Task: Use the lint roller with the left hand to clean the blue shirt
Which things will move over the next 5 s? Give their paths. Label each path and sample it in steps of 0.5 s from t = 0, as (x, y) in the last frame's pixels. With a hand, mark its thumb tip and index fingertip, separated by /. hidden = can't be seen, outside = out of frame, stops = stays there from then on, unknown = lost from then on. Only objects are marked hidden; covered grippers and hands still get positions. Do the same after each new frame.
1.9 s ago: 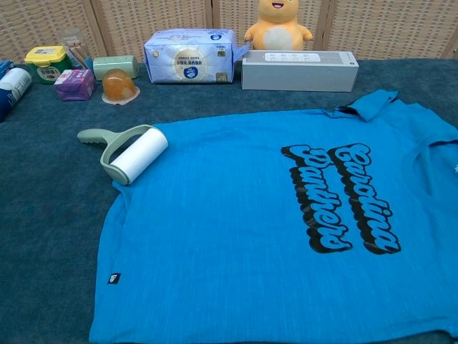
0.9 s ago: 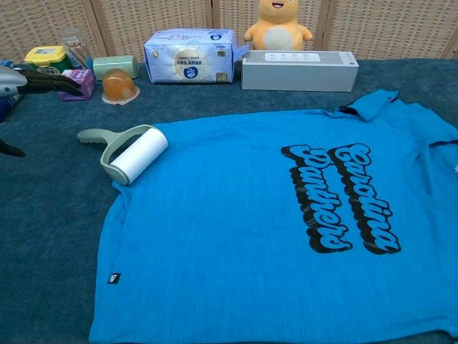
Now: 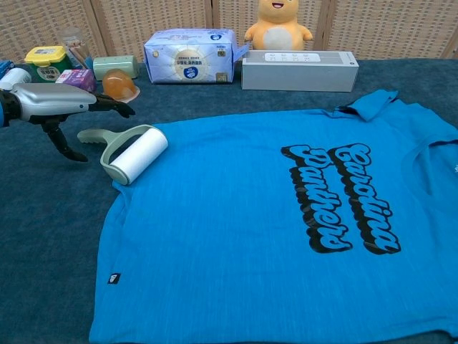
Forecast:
green and white lint roller: (130, 150) (130, 150) (130, 152) (131, 149) (132, 144) (139, 132) (143, 122) (138, 120) (136, 120) (135, 116) (129, 115)
five-fingered robot hand: (88, 161)/(135, 114) (102, 156)/(143, 123) (108, 153)/(138, 129) (111, 149)/(135, 127) (112, 145)/(135, 123) (118, 135)/(137, 112) (122, 127)/(137, 103) (118, 128)/(132, 104) (117, 136)/(130, 101) (114, 123)/(120, 101) (107, 123)/(111, 102)

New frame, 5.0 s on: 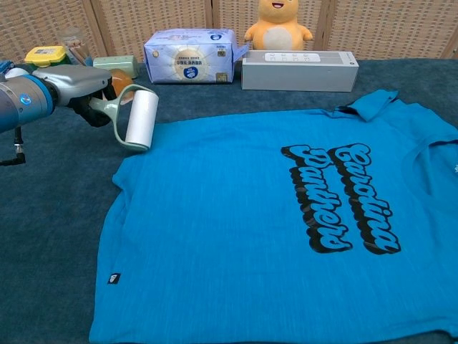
green and white lint roller: (129, 115) (143, 111) (178, 124) (194, 141) (187, 150) (195, 156) (216, 161) (240, 164) (272, 143) (288, 155) (277, 161)
five-fingered robot hand: (107, 123)/(111, 102) (131, 121)/(131, 99) (171, 132)/(170, 112) (186, 147)/(187, 127) (178, 155)/(180, 136) (185, 162)/(187, 141) (205, 167)/(207, 145) (228, 168)/(230, 147) (260, 148)/(261, 127) (274, 159)/(278, 137) (261, 166)/(267, 144)

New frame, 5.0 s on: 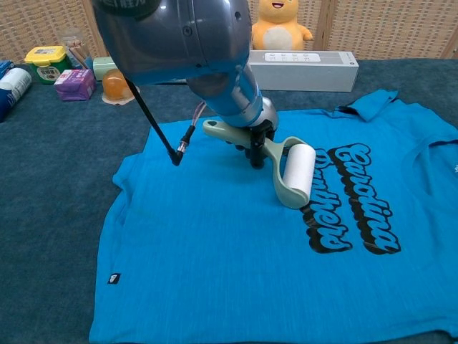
green and white lint roller: (277, 161) (243, 155) (207, 148) (171, 143) (175, 142) (198, 145) (223, 148) (242, 151) (236, 148) (230, 144) (238, 136)
five-fingered robot hand: (261, 166)/(267, 144) (227, 160)/(235, 138) (190, 153)/(198, 132) (156, 148)/(164, 127) (160, 147)/(167, 125) (182, 150)/(190, 128) (209, 157)/(219, 134) (229, 161)/(239, 138) (223, 159)/(236, 134) (219, 151)/(241, 114) (220, 119)/(248, 64)

